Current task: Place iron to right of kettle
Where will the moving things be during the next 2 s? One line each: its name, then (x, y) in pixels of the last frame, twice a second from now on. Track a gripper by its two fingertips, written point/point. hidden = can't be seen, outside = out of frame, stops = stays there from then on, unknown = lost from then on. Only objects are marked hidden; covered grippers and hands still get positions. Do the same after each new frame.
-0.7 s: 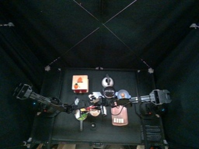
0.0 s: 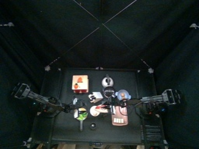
red and white toy iron: (102, 109) (110, 95) (114, 91) (117, 86) (120, 81)
robot's left gripper: (86, 106)/(86, 114) (82, 106)/(82, 113) (80, 99)/(82, 105) (79, 97)/(81, 103) (79, 98)/(80, 104)
robot's right gripper: (103, 107)/(103, 106) (112, 94)/(112, 92) (119, 82)/(120, 81) (121, 79)/(122, 78) (119, 79)/(120, 78)

